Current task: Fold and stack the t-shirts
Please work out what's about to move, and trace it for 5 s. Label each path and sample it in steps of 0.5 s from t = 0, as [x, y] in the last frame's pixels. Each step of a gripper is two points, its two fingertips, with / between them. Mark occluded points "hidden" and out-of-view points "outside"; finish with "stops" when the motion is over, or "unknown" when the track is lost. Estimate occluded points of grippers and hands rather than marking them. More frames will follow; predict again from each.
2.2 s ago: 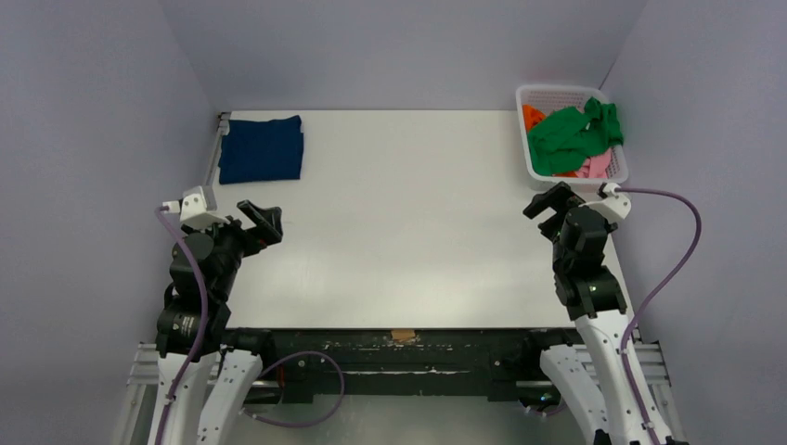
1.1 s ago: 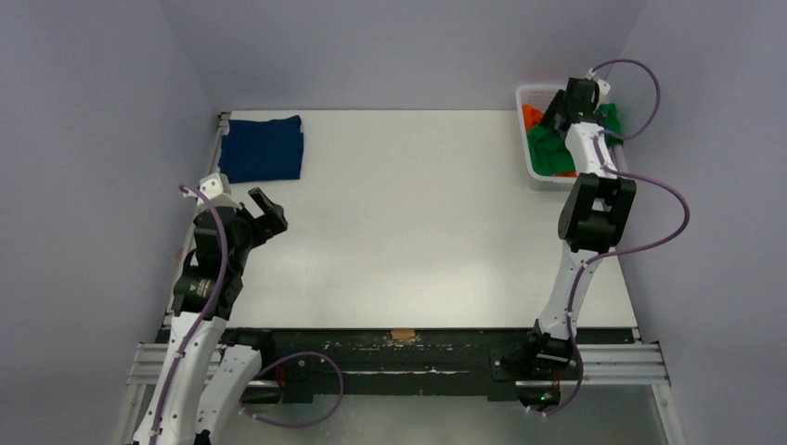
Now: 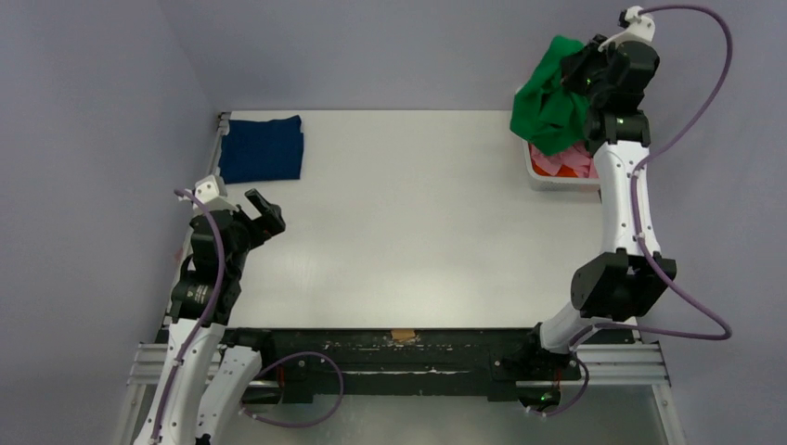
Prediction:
green t-shirt: [553, 101] [482, 136] [408, 225] [407, 226] [407, 222] [416, 226] [436, 242] [439, 243] [443, 241] [453, 231] [423, 208]
robot's left gripper: [242, 224]/[276, 207] [244, 230]/[277, 214] [258, 241]/[289, 223] [262, 247]/[293, 228] [256, 249]/[287, 229] [286, 238]/[315, 221] [336, 241]/[364, 234] [348, 279]/[375, 286] [384, 276]/[384, 276] [387, 230]/[387, 230] [296, 177]/[296, 177]
robot's right gripper: [563, 58]/[563, 58] [440, 61]/[440, 61] [462, 172]/[493, 179] [355, 243]/[383, 231] [354, 258]/[356, 258] [451, 225]/[451, 225] [509, 228]/[509, 228] [501, 232]/[501, 232] [500, 232]/[500, 232] [515, 211]/[515, 211] [549, 146]/[549, 146]

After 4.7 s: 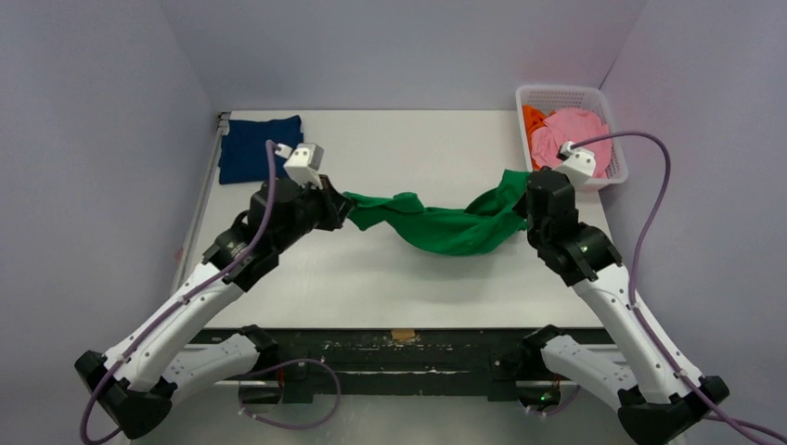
green t-shirt: [445, 221] [403, 196] [388, 159] [378, 189] [368, 219] [387, 245] [391, 250] stops
robot's left gripper: [354, 201]/[354, 201] [264, 171]/[264, 171] [249, 97]/[249, 97] [154, 119]/[154, 119] [171, 94]/[171, 94] [306, 126]/[328, 125] [295, 156]/[331, 150] [322, 243]/[353, 236] [326, 233]/[355, 222] [328, 224]/[357, 214] [326, 219]/[356, 208]
robot's right gripper: [527, 188]/[527, 188] [554, 128]/[554, 128] [549, 57]/[549, 57] [599, 107]/[599, 107] [570, 126]/[570, 126] [493, 168]/[505, 171] [476, 168]/[509, 179] [479, 239]/[510, 253] [498, 277]/[506, 281] [503, 273]/[508, 274] [481, 242]/[512, 252]

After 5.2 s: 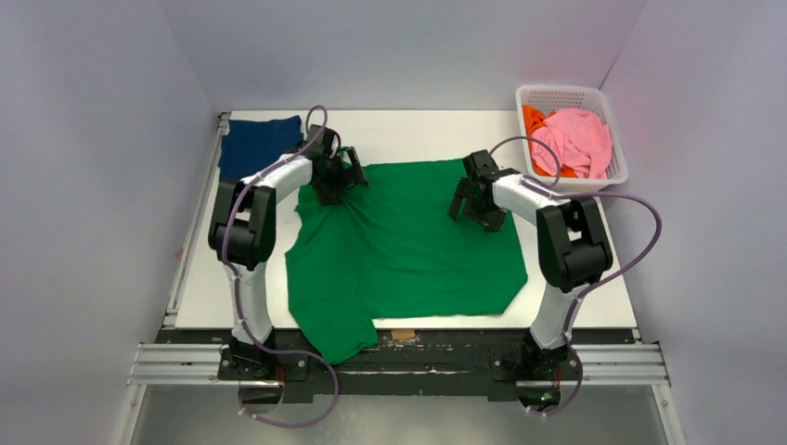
green t-shirt: [396, 246] [406, 207] stops
robot's left gripper: [343, 201]/[369, 187] [368, 158]/[387, 140] [328, 163]/[357, 150] [323, 282]/[349, 274] [350, 283]/[350, 283] [339, 286]/[339, 286] stops
robot's right gripper: [457, 217]/[485, 227] [461, 166]/[482, 181] [484, 175]/[508, 192] [497, 240]/[514, 255] [505, 245]/[505, 245] [478, 215]/[479, 215] [481, 208]/[498, 213] [474, 208]/[482, 212] [480, 211]/[488, 214] [480, 211]/[480, 211] [509, 227]/[509, 227]

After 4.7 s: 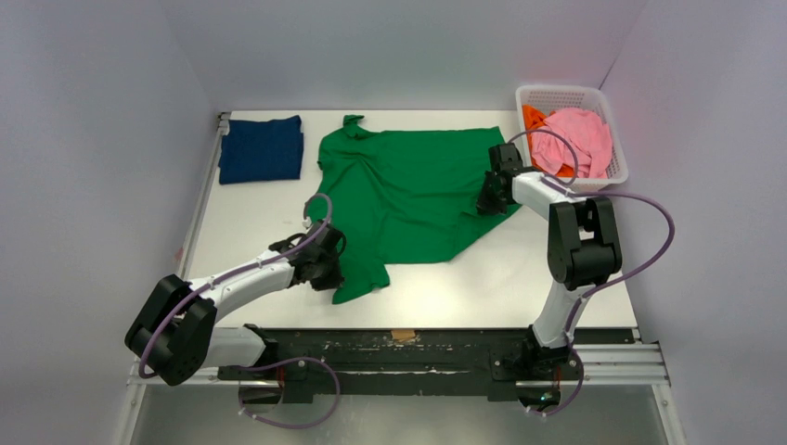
green t-shirt: [403, 199] [409, 206] [415, 212] [418, 215] [416, 218] [414, 222] [413, 222] [414, 222] [419, 215] [417, 204] [417, 195]
robot's left gripper: [340, 285]/[340, 285] [339, 287]/[339, 287] [325, 294]/[330, 293] [316, 310]/[332, 307] [337, 304]/[337, 304] [326, 327]/[326, 327] [327, 327]/[327, 327] [332, 319]/[332, 319] [344, 285]/[344, 285] [341, 221]/[341, 221] [341, 185]/[341, 185]
robot's right gripper: [480, 210]/[480, 210] [517, 242]/[517, 242] [536, 273]/[557, 286] [528, 255]/[554, 277] [523, 259]/[546, 282] [512, 285]/[532, 306] [513, 297]/[522, 307] [513, 288]/[516, 292] [514, 273]/[514, 273] [504, 229]/[504, 229] [509, 205]/[509, 205]

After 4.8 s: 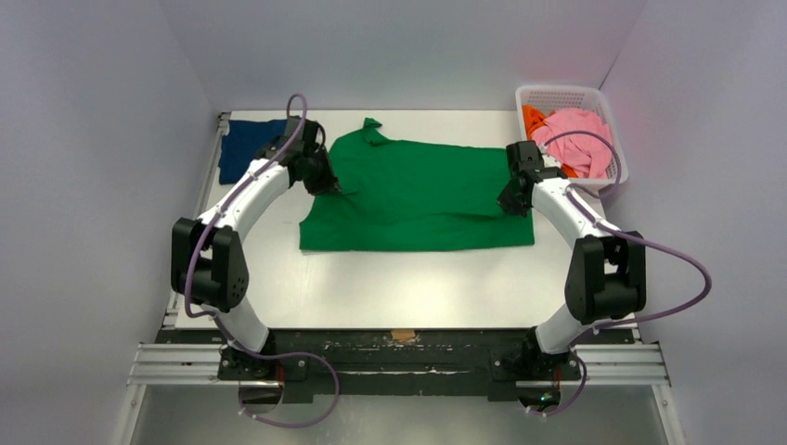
green t-shirt: [417, 195] [417, 193] [417, 192] [417, 192] [419, 194] [416, 216] [413, 238] [410, 250] [410, 254] stops
robot's left gripper: [340, 190]/[340, 190] [339, 174]/[341, 173] [323, 190]/[353, 179] [330, 219]/[358, 207] [329, 225]/[357, 214] [324, 251]/[352, 239] [317, 291]/[347, 279] [308, 304]/[340, 290] [321, 203]/[354, 195] [351, 173]/[370, 175] [351, 187]/[355, 187]
robot's right gripper: [507, 209]/[507, 209] [510, 203]/[512, 204] [497, 192]/[523, 209] [475, 188]/[499, 201] [471, 200]/[497, 211] [463, 233]/[490, 244] [462, 261]/[489, 272] [466, 278]/[494, 290] [472, 230]/[503, 247] [477, 231]/[510, 245] [485, 229]/[516, 245]

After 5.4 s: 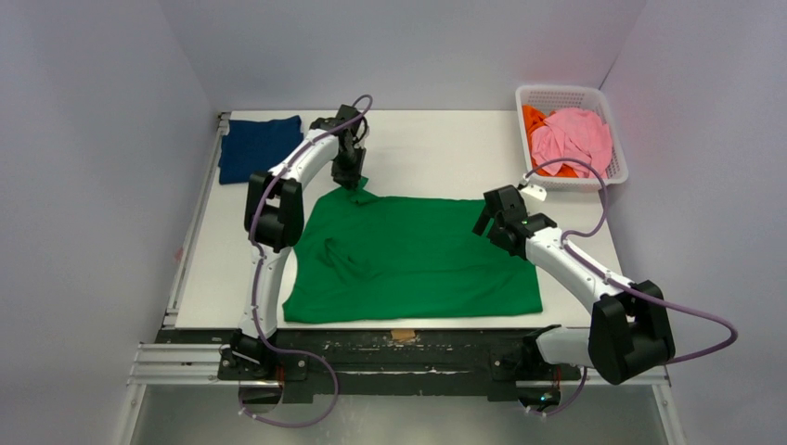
green t-shirt: [409, 258] [410, 259] [411, 260] [413, 262] [414, 263] [414, 266] [414, 271] [414, 274] [413, 275] [413, 275] [412, 266]
robot's left gripper: [352, 188]/[357, 188] [352, 195]/[352, 195] [347, 204]/[347, 204] [344, 216]/[344, 216] [341, 220]/[341, 220] [338, 230]/[338, 230] [327, 248]/[327, 248] [330, 280]/[330, 280] [319, 308]/[343, 294] [340, 256]/[372, 245] [345, 269]/[374, 256]
robot's right gripper: [485, 229]/[516, 245] [489, 212]/[518, 229] [497, 181]/[519, 194] [498, 188]/[517, 198] [506, 199]/[514, 203] [515, 205]/[515, 205] [520, 204]/[520, 204] [519, 203]/[519, 203] [525, 221]/[540, 232] [491, 214]/[521, 232] [449, 231]/[477, 241]

